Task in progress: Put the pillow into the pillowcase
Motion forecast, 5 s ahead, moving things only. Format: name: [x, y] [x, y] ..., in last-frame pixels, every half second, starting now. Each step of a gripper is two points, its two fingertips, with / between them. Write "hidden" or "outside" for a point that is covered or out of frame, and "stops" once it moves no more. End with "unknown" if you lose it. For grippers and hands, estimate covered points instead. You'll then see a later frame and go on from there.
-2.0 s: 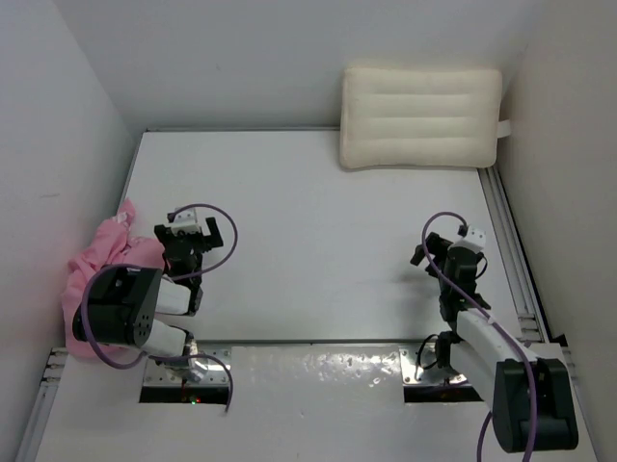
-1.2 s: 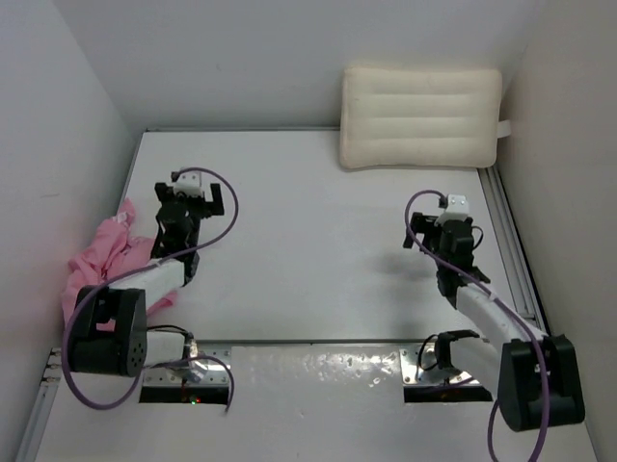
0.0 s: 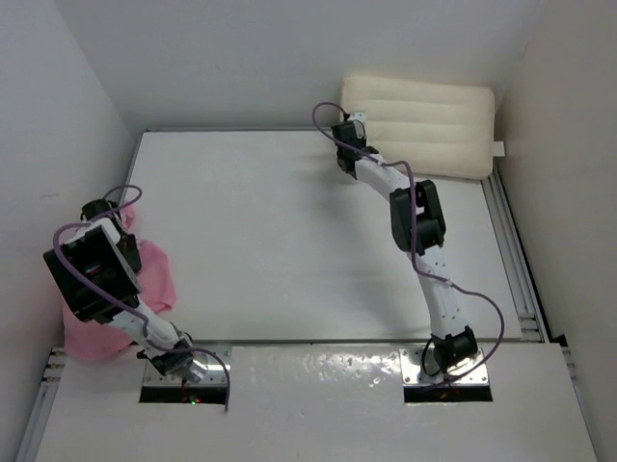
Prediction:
cream pillow: [418, 128] [391, 152] [347, 165] [376, 148] [374, 163] [375, 173] [378, 177] stops
pink pillowcase: [114, 286] [133, 249] [204, 152] [216, 188] [220, 195] [220, 195] [221, 195] [211, 188] [169, 171] [194, 195] [214, 245]
robot's left gripper: [92, 281]/[124, 277] [150, 213]/[150, 213] [183, 117]/[183, 117] [182, 171]/[196, 175] [176, 169]/[205, 181] [162, 204]/[192, 213] [167, 232]/[186, 235] [167, 207]/[167, 207] [92, 78]/[92, 78] [244, 127]/[266, 146] [209, 191]/[221, 199]
robot's right gripper: [356, 158]/[360, 158] [340, 181]/[341, 181] [323, 203]/[324, 202] [396, 173]/[425, 180] [353, 176]/[386, 176] [382, 164]/[402, 172] [262, 145]/[288, 136] [247, 229]/[247, 229] [252, 130]/[252, 130] [295, 150]/[322, 148] [302, 185]/[326, 183]

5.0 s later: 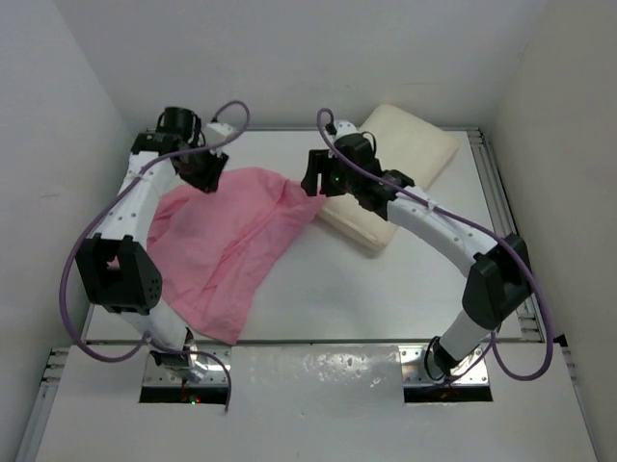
cream pillow: [378, 177] [378, 177] [382, 173] [390, 166] [371, 202] [370, 204] [370, 204] [369, 202] [331, 244] [312, 260] [309, 260]
robot's left gripper: [209, 184]/[218, 190] [220, 222]/[229, 229] [197, 201]/[197, 201] [199, 191]/[199, 191] [216, 189]/[216, 189] [223, 188]/[223, 188] [227, 188]/[227, 188] [231, 188]/[231, 188] [233, 179]/[233, 179] [229, 187]/[229, 187] [231, 193]/[231, 193]
robot's right gripper: [306, 181]/[325, 180] [347, 209]/[375, 220] [382, 222]/[382, 222] [408, 171]/[408, 172] [329, 191]/[351, 175] [334, 202]/[359, 185] [355, 255]/[363, 224] [359, 217]/[359, 217] [314, 250]/[324, 212] [285, 200]/[302, 171] [269, 227]/[283, 210]

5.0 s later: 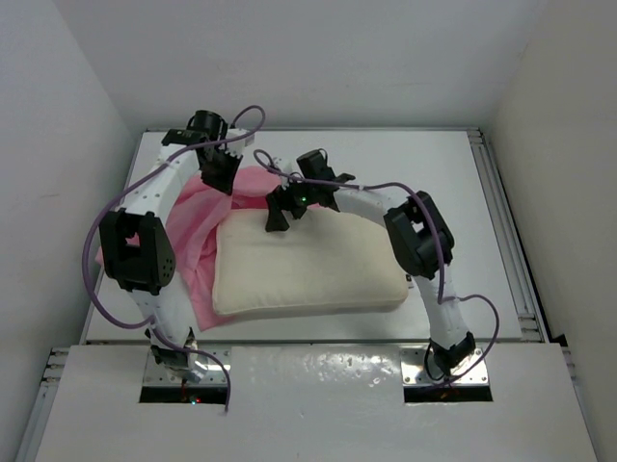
cream pillow: [309, 260] [307, 257] [308, 240] [302, 224] [299, 206] [306, 230] [308, 238] [308, 238] [306, 234] [322, 211] [325, 212]
pink pillowcase: [220, 238] [220, 238] [229, 200] [226, 189] [227, 174] [242, 187] [243, 190] [241, 190] [240, 188] [241, 190] [233, 199]
robot's left gripper: [231, 193]/[231, 193] [230, 197]/[230, 197] [241, 198]/[241, 198] [230, 161]/[230, 161] [242, 172]/[242, 172] [241, 174]/[260, 187] [219, 211]/[226, 216] [217, 210]/[222, 213] [219, 214]/[219, 214] [218, 195]/[218, 195] [254, 198]/[254, 198]
robot's right gripper: [269, 227]/[283, 210] [276, 216]/[276, 216] [310, 182]/[310, 182] [299, 163]/[299, 163] [307, 144]/[307, 144] [312, 161]/[336, 170] [287, 232]/[309, 208] [283, 268]/[296, 238] [278, 240]/[278, 240] [299, 197]/[299, 197] [281, 198]/[282, 197]

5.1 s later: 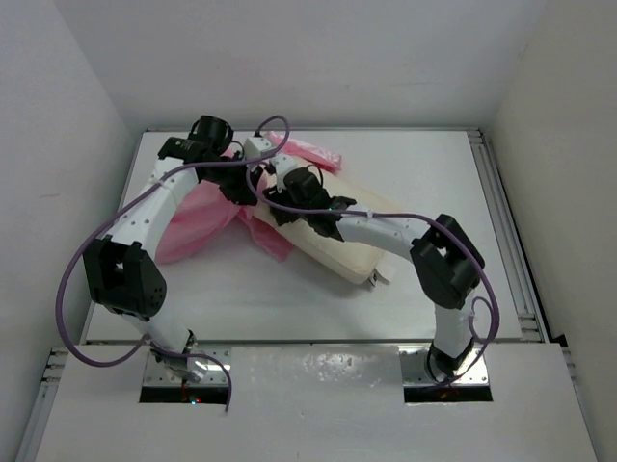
cream pillow: [325, 213] [312, 220] [311, 221] [303, 226] [306, 229] [297, 228] [297, 228] [297, 227] [298, 226] [298, 218] [297, 180]
pink pillowcase: [231, 201] [225, 202] [220, 200] [224, 191] [235, 184] [249, 183] [249, 181] [252, 178] [255, 174] [257, 170] [233, 157]
robot's left gripper: [255, 200]/[257, 202] [243, 171]/[262, 187] [260, 167]/[270, 173] [287, 150]/[287, 150] [318, 168]/[318, 168] [304, 165]/[319, 184] [233, 201]/[233, 201] [223, 244]/[243, 242] [243, 236]/[243, 236] [247, 228]/[247, 228] [280, 220]/[280, 220]
robot's right gripper: [275, 207]/[288, 199] [328, 176]/[347, 175] [334, 191]/[357, 192] [324, 206]/[324, 206] [327, 191]/[328, 190] [328, 189]/[354, 192] [306, 208]/[332, 193] [280, 256]/[303, 230] [284, 265]/[307, 240] [286, 244]/[286, 244] [290, 170]/[290, 170]

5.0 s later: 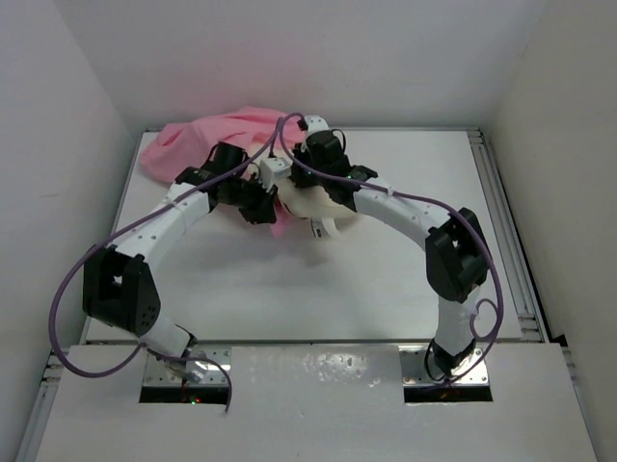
cream pillow: [298, 179] [287, 190] [285, 190] [285, 190] [275, 182] [272, 177] [275, 179] [278, 179] [279, 178] [280, 179] [263, 121]
pink pillowcase: [232, 157] [247, 155] [247, 155] [247, 155] [243, 150] [239, 147] [242, 147] [243, 147] [242, 147] [252, 149] [287, 153]
robot's left gripper: [276, 220]/[276, 220] [279, 239]/[281, 249] [265, 176]/[278, 189] [254, 153]/[267, 162] [283, 165]/[283, 165] [297, 175]/[304, 185] [221, 189]/[221, 189] [228, 240]/[248, 234] [244, 235]/[251, 231] [235, 213]/[235, 213] [178, 101]/[178, 101]
robot's right gripper: [290, 172]/[290, 172] [269, 201]/[294, 201] [327, 196]/[352, 204] [333, 223]/[356, 236] [316, 218]/[316, 218] [302, 203]/[324, 207] [359, 156]/[363, 157] [355, 150]/[368, 166] [342, 146]/[350, 156] [360, 164]/[360, 164] [390, 109]/[390, 109]

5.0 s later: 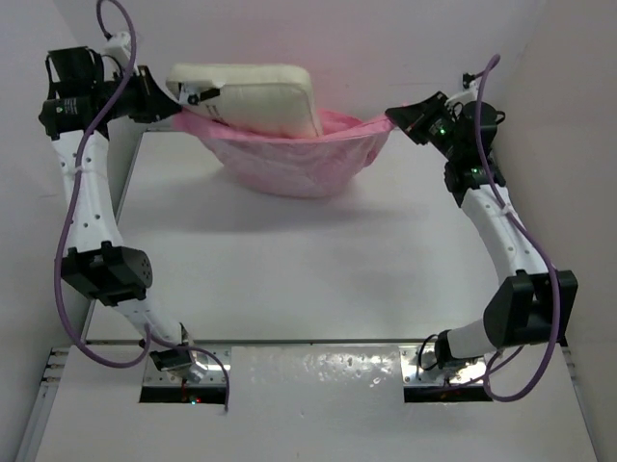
cream pillow: [262, 121] [285, 112] [260, 104] [177, 127] [131, 133] [236, 117] [285, 115] [289, 208] [271, 220] [287, 226] [296, 229]
pink pillowcase: [287, 154] [282, 138] [254, 107] [168, 124] [127, 131] [233, 109] [282, 99] [287, 175] [267, 199] [287, 214] [296, 221]
robot's left gripper: [179, 107]/[179, 107] [151, 17]/[151, 17] outside outside outside outside outside outside [104, 33]/[104, 33] [178, 76]/[178, 76] [211, 95]/[211, 95]
robot's right gripper: [390, 110]/[390, 110] [411, 38]/[411, 38] outside [249, 51]/[249, 51] [262, 106]/[262, 106] [383, 45]/[383, 45] [503, 9]/[503, 9] [554, 23]/[554, 23] [408, 48]/[408, 48] [384, 72]/[384, 72] [383, 93]/[384, 94]

